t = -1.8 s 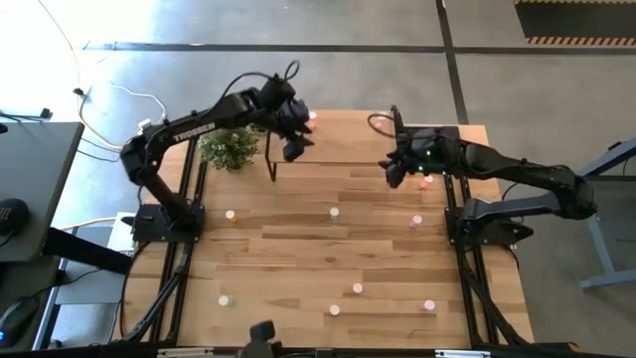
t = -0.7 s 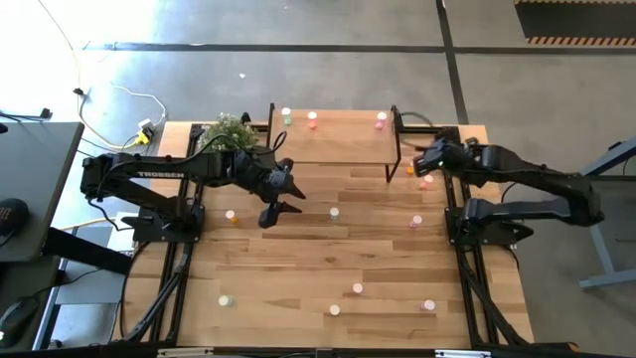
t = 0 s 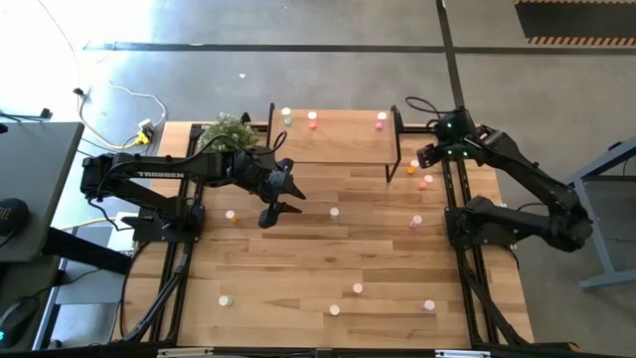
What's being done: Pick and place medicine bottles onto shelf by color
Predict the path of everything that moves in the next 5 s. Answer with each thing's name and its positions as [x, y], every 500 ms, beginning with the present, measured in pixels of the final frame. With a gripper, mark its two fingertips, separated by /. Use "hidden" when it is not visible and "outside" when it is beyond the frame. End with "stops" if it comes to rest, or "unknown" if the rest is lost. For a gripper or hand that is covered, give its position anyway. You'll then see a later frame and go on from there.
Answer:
robot's right gripper: [423, 153]/[433, 149] [420, 168]/[426, 161] [415, 170]/[421, 163] [418, 167]/[423, 158] [414, 153]/[423, 149] [415, 157]/[425, 156] [413, 159]/[424, 160] [411, 161]/[422, 162] [408, 166]/[419, 166] [411, 164]/[419, 164] [413, 164]/[420, 164]

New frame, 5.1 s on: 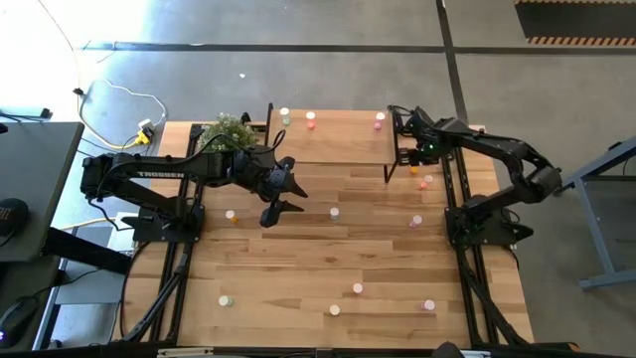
robot's left gripper: [307, 198]/[304, 210] [304, 182]/[304, 194] [298, 164]/[298, 177] [296, 157]/[297, 169] [294, 159]/[295, 172] stops
robot's right gripper: [413, 164]/[420, 163] [418, 151]/[425, 151] [419, 135]/[426, 134] [407, 119]/[413, 117] [383, 104]/[389, 101] [361, 103]/[367, 99] [350, 119]/[354, 114] [346, 123]/[349, 117] stops

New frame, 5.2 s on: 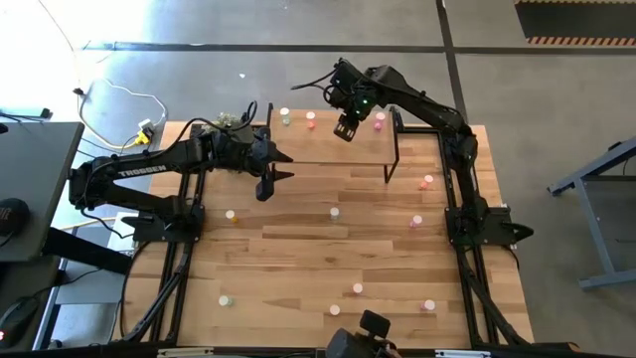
robot's left gripper: [293, 161]/[294, 174] [292, 162]/[293, 174] [292, 162]/[293, 174] [292, 162]/[293, 174] [292, 162]/[293, 174] [282, 167]/[283, 180] [272, 197]/[272, 209] [255, 232]/[252, 244] [237, 262]/[232, 274] [221, 281]/[213, 294] [222, 286]/[215, 301]
robot's right gripper: [344, 126]/[347, 120] [344, 126]/[348, 120] [342, 126]/[347, 118] [344, 122]/[349, 114] [342, 117]/[346, 108] [348, 123]/[353, 114] [346, 153]/[350, 144] [355, 179]/[360, 169] [355, 209]/[360, 200] [354, 214]/[360, 205] [349, 217]/[355, 208]

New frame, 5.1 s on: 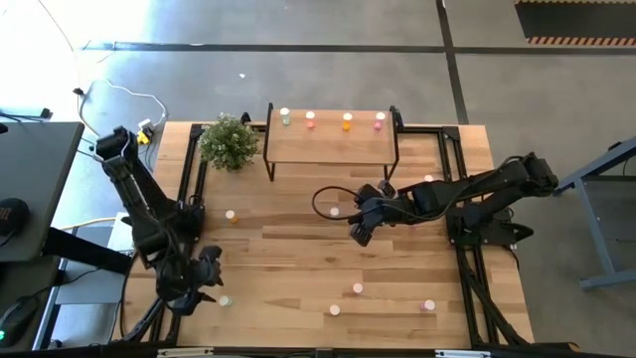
green medicine bottle with white cap: [226, 300] [226, 300] [226, 300] [226, 300] [226, 300] [240, 292] [266, 256] [281, 198] [280, 147] [279, 131] [282, 126]
robot's left gripper: [223, 286]/[216, 301] [226, 291]/[219, 306] [230, 294]/[224, 309] [231, 295]/[227, 307] [230, 297]/[228, 305] [248, 290]/[245, 299] [272, 255]/[270, 264] [287, 191]/[288, 200] [283, 140]/[285, 148] [281, 118]/[284, 125] [283, 131]/[286, 137]
robot's right gripper: [349, 217]/[355, 208] [349, 217]/[355, 208] [347, 217]/[353, 208] [347, 217]/[353, 208] [347, 217]/[353, 208] [341, 217]/[347, 208] [339, 217]/[344, 208] [339, 203]/[345, 194] [351, 175]/[357, 166] [361, 163]/[367, 155] [365, 161]/[371, 153]

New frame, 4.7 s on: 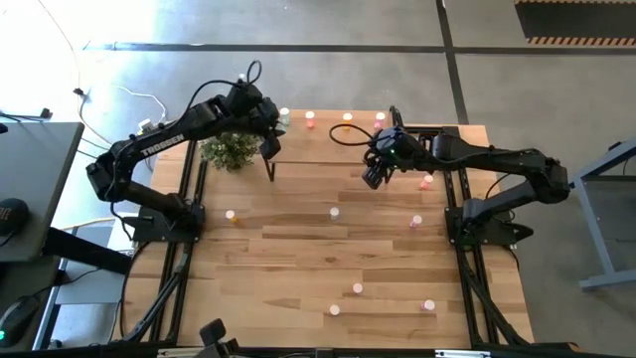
robot's left gripper: [281, 125]/[283, 132] [284, 132]/[287, 138] [284, 134]/[287, 140] [283, 133]/[286, 139] [284, 133]/[287, 139] [283, 132]/[285, 139] [282, 131]/[285, 139] [282, 130]/[286, 138] [279, 125]/[282, 133] [279, 143]/[281, 152] [284, 193]/[284, 202]
robot's right gripper: [364, 160]/[370, 152] [364, 162]/[370, 154] [364, 163]/[370, 155] [364, 163]/[370, 154] [364, 163]/[370, 154] [364, 163]/[370, 155] [365, 163]/[370, 155] [365, 163]/[371, 155] [365, 163]/[371, 155] [366, 180]/[370, 171] [369, 221]/[374, 212]

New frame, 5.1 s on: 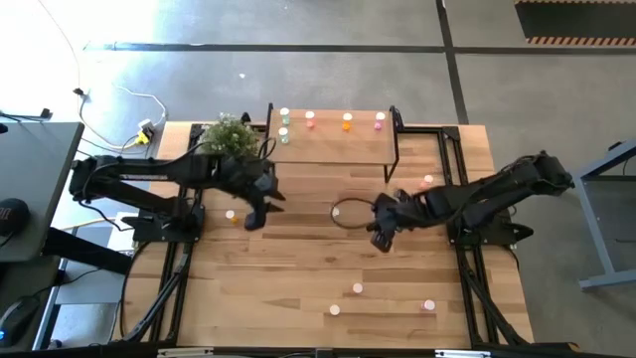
robot's left gripper: [285, 200]/[284, 209] [280, 226]/[278, 236] [277, 238]/[273, 248] [277, 238]/[273, 248] [278, 238]/[274, 248] [281, 233]/[278, 244] [281, 232]/[278, 242] [281, 232]/[278, 242] [281, 232]/[278, 242] [281, 232]/[278, 242] [284, 224]/[283, 234]
robot's right gripper: [371, 227]/[375, 219] [383, 241]/[390, 234] [401, 229]/[410, 225] [415, 223]/[427, 218] [429, 208]/[441, 203] [416, 220]/[428, 215] [414, 223]/[426, 220] [412, 221]/[425, 219] [411, 218]/[422, 217] [414, 219]/[421, 218] [401, 217]/[408, 215]

